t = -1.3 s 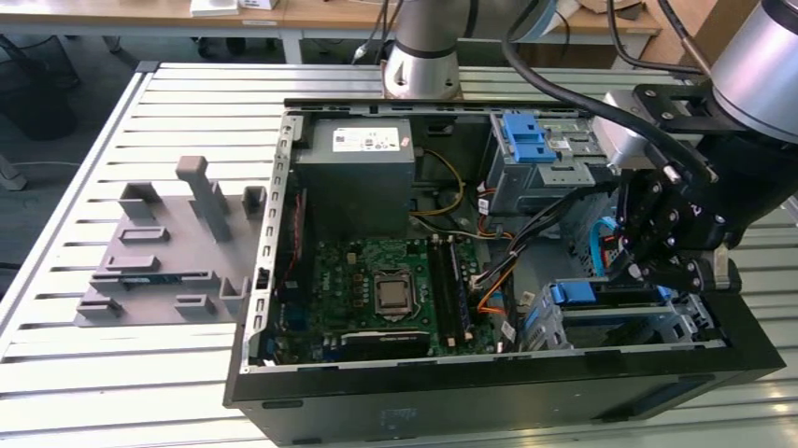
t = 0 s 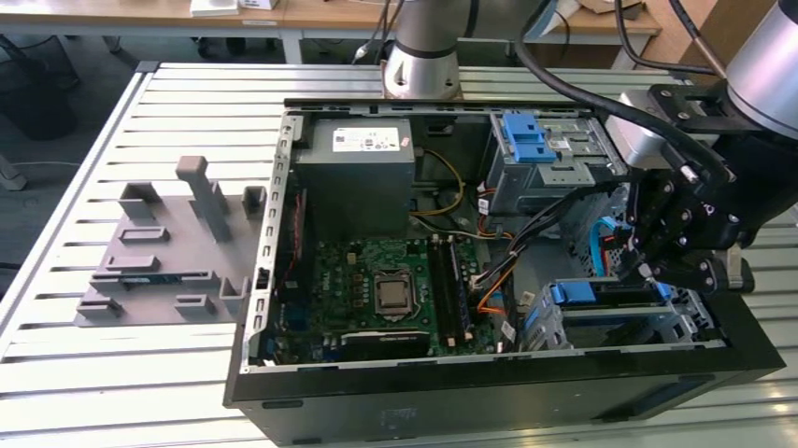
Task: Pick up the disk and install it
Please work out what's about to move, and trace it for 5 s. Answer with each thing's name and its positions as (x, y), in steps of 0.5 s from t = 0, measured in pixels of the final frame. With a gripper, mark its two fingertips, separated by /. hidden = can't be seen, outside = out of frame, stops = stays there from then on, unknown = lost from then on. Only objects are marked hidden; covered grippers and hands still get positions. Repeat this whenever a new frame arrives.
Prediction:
gripper: (631, 275)/(631, 276) (633, 273)/(633, 273) (636, 269)/(636, 270) (637, 264)/(637, 264) (637, 257)/(637, 258) (638, 253)/(638, 253) (640, 249)/(640, 250) stops

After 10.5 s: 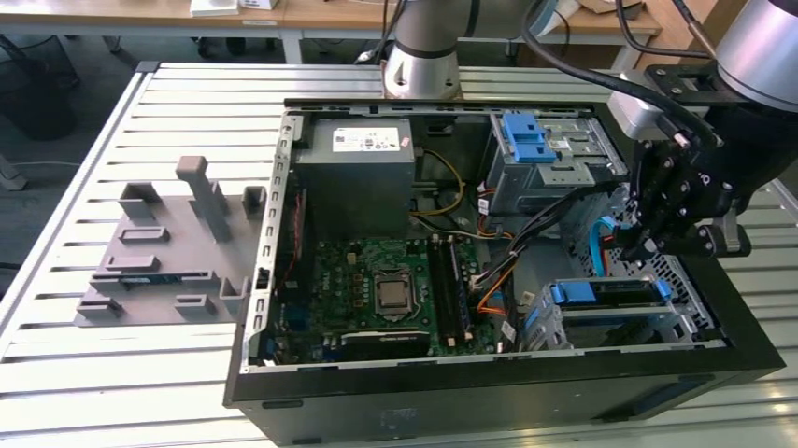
gripper: (635, 247)/(637, 253) (636, 250)/(639, 256) (636, 250)/(639, 256) (636, 250)/(639, 256) (636, 253)/(639, 258) (636, 257)/(639, 263) (636, 258)/(639, 263) (637, 262)/(640, 268) (637, 266)/(640, 271) stops

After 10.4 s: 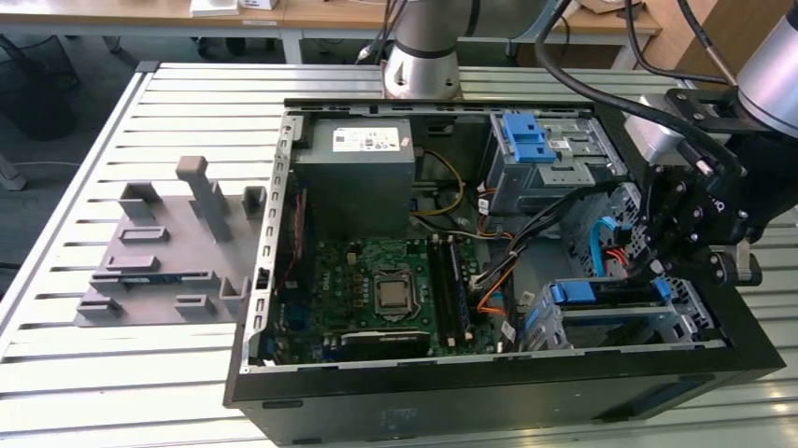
gripper: (643, 273)/(643, 273) (643, 272)/(643, 273) (643, 272)/(643, 273) (642, 273)/(642, 273) (642, 272)/(643, 272) (646, 268)/(646, 268) (641, 268)/(642, 268) (633, 268)/(633, 269) (634, 265)/(634, 266) (637, 260)/(637, 260) (630, 260)/(630, 260)

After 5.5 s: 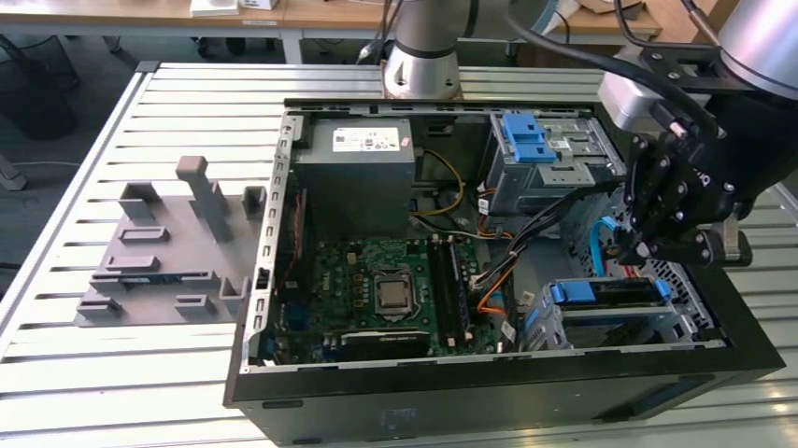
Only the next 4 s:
gripper: (629, 258)/(629, 259) (633, 251)/(633, 252) (633, 244)/(633, 245) (631, 237)/(631, 238) (629, 231)/(629, 232) (627, 227)/(628, 227) stops

